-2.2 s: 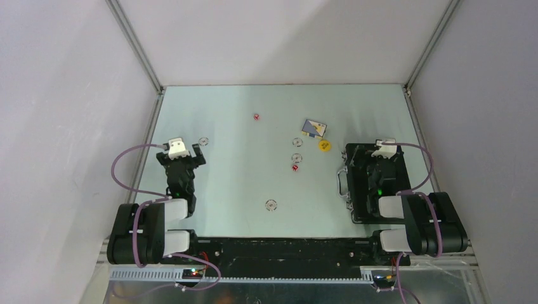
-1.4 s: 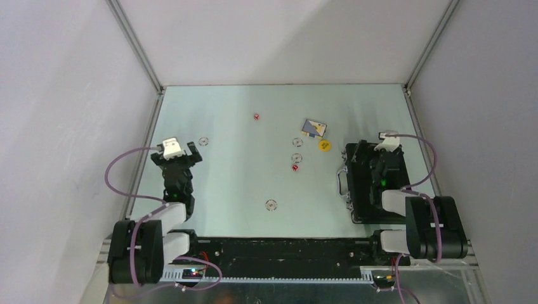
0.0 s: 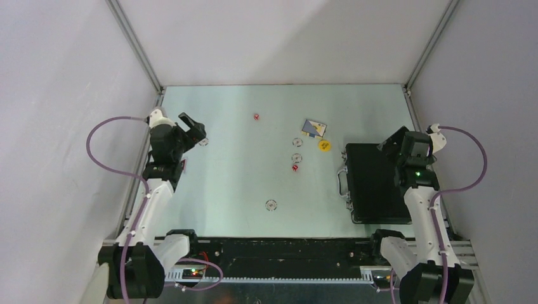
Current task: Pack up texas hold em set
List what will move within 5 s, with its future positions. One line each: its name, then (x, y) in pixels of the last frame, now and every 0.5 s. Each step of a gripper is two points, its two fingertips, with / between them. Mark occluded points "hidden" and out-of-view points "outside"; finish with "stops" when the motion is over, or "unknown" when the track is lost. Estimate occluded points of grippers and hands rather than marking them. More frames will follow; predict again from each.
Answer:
blue card deck: (314, 129) (314, 129) (314, 129) (314, 129) (314, 130) (309, 138) (301, 150) (291, 164) (287, 172) stops
white poker chip: (298, 142) (298, 142) (298, 142) (298, 142) (298, 142) (293, 148) (285, 158) (274, 161) stops
white poker chip: (297, 158) (297, 158) (297, 158) (297, 158) (297, 158) (297, 160) (298, 164) (298, 178) (298, 188) stops
red die: (295, 167) (295, 167) (295, 167) (295, 167) (295, 167) (295, 168) (294, 169) (291, 178) (290, 183) stops
robot's left gripper: (183, 137)/(201, 125) (190, 139)/(210, 127) (185, 153)/(208, 145) (186, 157)/(210, 151) (187, 157)/(211, 152) (188, 157)/(212, 152) (190, 158)/(213, 154) stops
robot's right gripper: (386, 143)/(404, 162) (361, 127)/(381, 140) (319, 110)/(338, 118) (317, 111)/(334, 119) (318, 122)/(332, 129) (314, 132)/(327, 139) (300, 142)/(314, 150) (289, 155)/(304, 166) (284, 170)/(300, 180) (300, 157)/(315, 168) (318, 134)/(330, 142)

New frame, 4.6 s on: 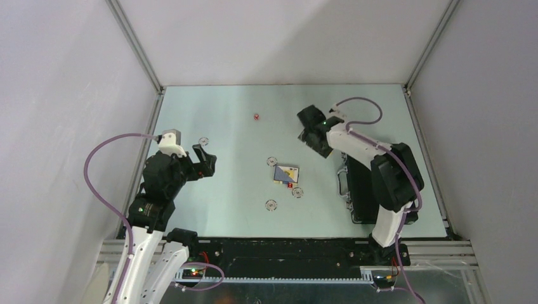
yellow blind button: hidden (326, 149) (326, 149) (317, 159) (311, 180) (309, 191) stops
robot's left gripper: (191, 159)/(215, 156) (192, 159)/(216, 157) (192, 159)/(216, 157) (192, 159)/(216, 157) (192, 160)/(216, 158) (192, 160)/(216, 158) (194, 160)/(218, 158) (263, 181)/(283, 189) (309, 169)/(326, 182) (326, 179)/(339, 192) (335, 188)/(347, 201)
robot's right gripper: (307, 141)/(322, 152) (321, 139)/(333, 145) (327, 142)/(334, 147) (318, 153)/(325, 156) (310, 173)/(319, 177) (310, 180)/(324, 186) (344, 133)/(357, 145) (396, 148)/(404, 165) (407, 155)/(413, 173) (405, 153)/(409, 171) (403, 149)/(407, 165)

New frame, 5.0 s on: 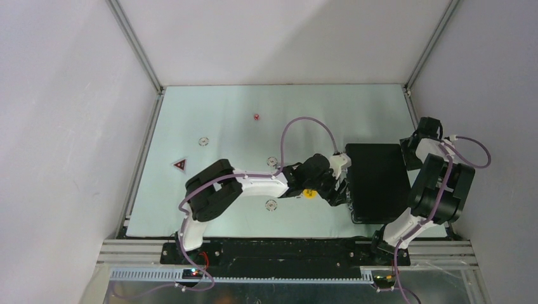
black poker case: (379, 183) (370, 181) (363, 178) (354, 172) (347, 160) (343, 153) (341, 152) (341, 152) (341, 152) (341, 151) (325, 142)
robot's left gripper: (336, 188)/(348, 201) (339, 189)/(351, 201) (336, 190)/(347, 200) (330, 185)/(342, 193) (322, 173)/(335, 178) (316, 163)/(330, 167) (313, 141)/(327, 148) (277, 106)/(293, 106) (271, 120)/(289, 118) (280, 130)/(297, 131) (268, 127)/(285, 127)
robot's right gripper: (402, 148)/(407, 164) (380, 136)/(387, 150) (357, 128)/(367, 140) (346, 125)/(356, 136) (332, 114)/(342, 123) (329, 107)/(339, 116) (375, 97)/(384, 111) (387, 152)/(395, 173) (384, 167)/(391, 186) (382, 166)/(390, 182) (365, 154)/(377, 168)

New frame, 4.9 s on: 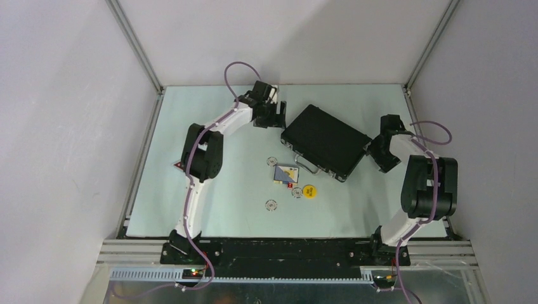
black poker case: (325, 143) (319, 140) (319, 140) (319, 140) (319, 139) (319, 139) (319, 132) (320, 127) (322, 123) (325, 119) (325, 118)
robot's left gripper: (269, 127)/(286, 128) (262, 128)/(279, 129) (258, 133)/(275, 133) (260, 146)/(277, 147) (261, 139)/(279, 140) (270, 136)/(287, 138) (270, 136)/(287, 138) (269, 132)/(287, 134) (265, 133)/(282, 135) (249, 134)/(268, 138) (230, 142)/(251, 146)
robot's right gripper: (367, 155)/(379, 168) (358, 153)/(371, 165) (347, 166)/(360, 178) (342, 167)/(355, 179) (344, 162)/(356, 175) (348, 155)/(357, 170) (350, 135)/(354, 151) (356, 122)/(359, 137) (367, 108)/(369, 124) (372, 110)/(376, 126) (357, 115)/(367, 129)

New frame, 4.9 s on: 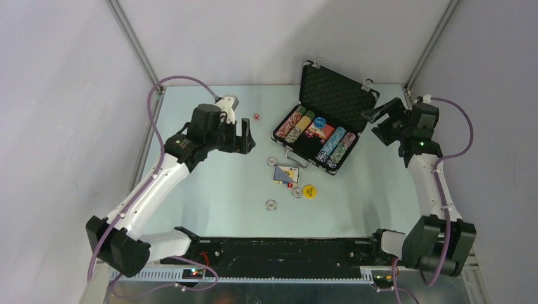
robot's left gripper: (232, 140)/(254, 143) (217, 150)/(240, 155) (211, 153)/(235, 158) stops
robot's right gripper: (363, 113)/(372, 128) (319, 132)/(334, 142) (300, 160)/(317, 167) (305, 168)/(322, 176) (305, 162)/(321, 171) (306, 164)/(322, 172) (310, 163)/(327, 168) (313, 160)/(330, 162) (313, 161)/(330, 164) (313, 162)/(329, 166) (313, 164)/(329, 169)

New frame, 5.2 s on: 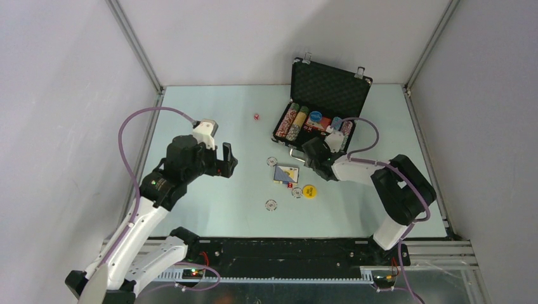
robot's left gripper: (213, 155)/(236, 160) (213, 155)/(236, 160) (213, 155)/(236, 159) (210, 146)/(234, 148) (197, 152)/(222, 154) stops
robot's right gripper: (313, 164)/(329, 170) (317, 181)/(335, 185) (318, 162)/(337, 166) (302, 154)/(321, 155) (249, 120)/(265, 120) (253, 113)/(267, 116) (250, 112)/(262, 118) (251, 106)/(262, 114) (253, 105)/(260, 112) (251, 109)/(257, 114) (250, 112)/(255, 117)

